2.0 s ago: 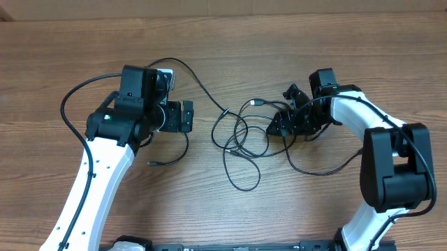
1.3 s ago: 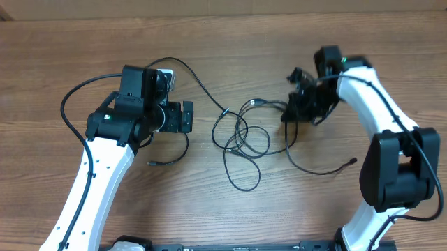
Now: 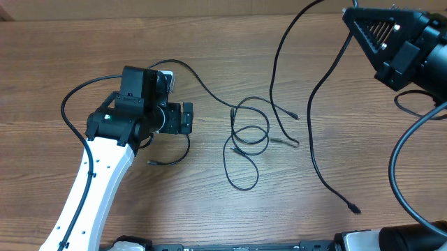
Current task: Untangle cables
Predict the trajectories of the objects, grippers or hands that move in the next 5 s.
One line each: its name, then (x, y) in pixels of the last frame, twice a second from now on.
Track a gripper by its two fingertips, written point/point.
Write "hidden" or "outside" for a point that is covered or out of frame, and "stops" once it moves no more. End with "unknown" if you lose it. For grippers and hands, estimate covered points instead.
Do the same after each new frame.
thick black USB cable: (316, 87) (361, 77) (408, 112) (429, 142) (429, 146) (427, 148) hidden hidden (427, 149) stops
robot's right gripper: (352, 15)/(352, 15) (419, 6)/(419, 6) outside outside outside outside outside (314, 64)/(345, 73) (260, 117)/(287, 117) (252, 123)/(276, 124) (247, 120)/(265, 121)

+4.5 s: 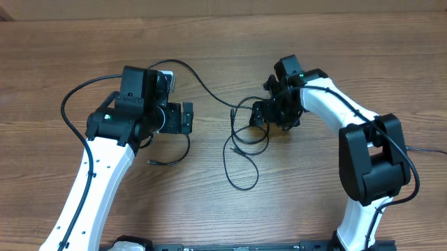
long black cable: (208, 113) (208, 113) (203, 111) (236, 92) (265, 70) (286, 91) (276, 108) (288, 128) (288, 128) (288, 128) (284, 128)
thin black cable: (244, 149) (244, 149) (240, 149) (250, 139) (242, 134) stops
robot's right gripper: (252, 123)/(276, 124) (247, 120)/(265, 121) (247, 122)/(247, 122) (290, 74)/(290, 74) outside (392, 19)/(392, 19) (364, 63)/(365, 63) (304, 82)/(333, 88) (290, 80)/(319, 81) (300, 94)/(316, 95) (311, 95)/(311, 95)

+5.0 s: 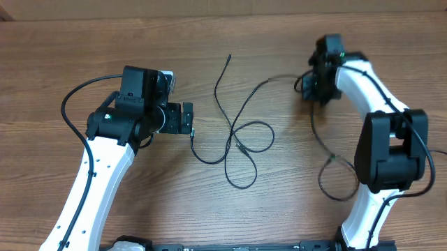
long black cable: (284, 128) (323, 106) (362, 84) (402, 61) (409, 76) (416, 91) (420, 106) (418, 116) stops
robot's right gripper: (311, 95)/(311, 95) (367, 0)/(367, 0) outside outside outside outside outside outside (394, 64)/(413, 89) (287, 87)/(318, 91) (239, 130)/(266, 125)

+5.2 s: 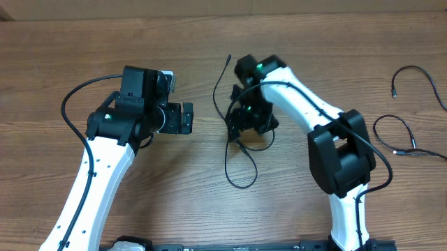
thin black cable: (242, 134) (242, 134) (242, 134) (250, 126) (260, 116) (269, 104) (267, 109) (267, 109) (267, 109) (267, 109) (318, 78)
robot's right gripper: (230, 140)/(256, 134) (218, 141)/(238, 135) (232, 141)/(247, 135) (246, 134)/(251, 133) (269, 125)/(269, 125) outside outside/(397, 2) (307, 55)/(341, 65) (263, 108)/(296, 113) (277, 118)/(278, 118) (334, 37)/(334, 37)

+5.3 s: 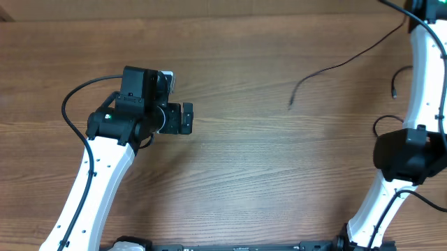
thin black cable: (363, 50) (396, 48) (402, 55) (394, 70) stops
robot's left gripper: (156, 112)/(192, 115) (156, 112)/(192, 115) (156, 112)/(192, 115) (156, 112)/(192, 115) (156, 112)/(192, 115) (156, 112)/(192, 115) (156, 112)/(192, 115) (156, 113)/(192, 116) (151, 111)/(188, 120) (127, 118)/(169, 127) (119, 133)/(160, 136)
robot's right gripper: outside outside outside (416, 5)/(443, 27) (392, 9)/(419, 34) (388, 15)/(414, 39) stops

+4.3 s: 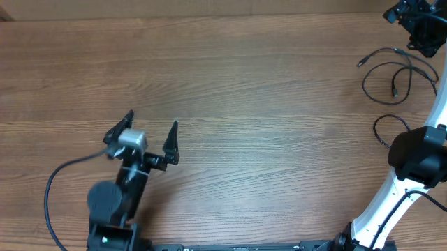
robot's left gripper: (135, 112)/(175, 122) (120, 129)/(162, 136) (122, 147)/(159, 146) stops
robot's right gripper: (388, 14)/(414, 39) (388, 14)/(414, 39) (388, 14)/(414, 39) (388, 14)/(414, 39) (388, 14)/(414, 39) (402, 10)/(430, 35) outside (392, 59)/(431, 71) (361, 102)/(399, 103) (349, 120)/(384, 122) (338, 135)/(369, 141)

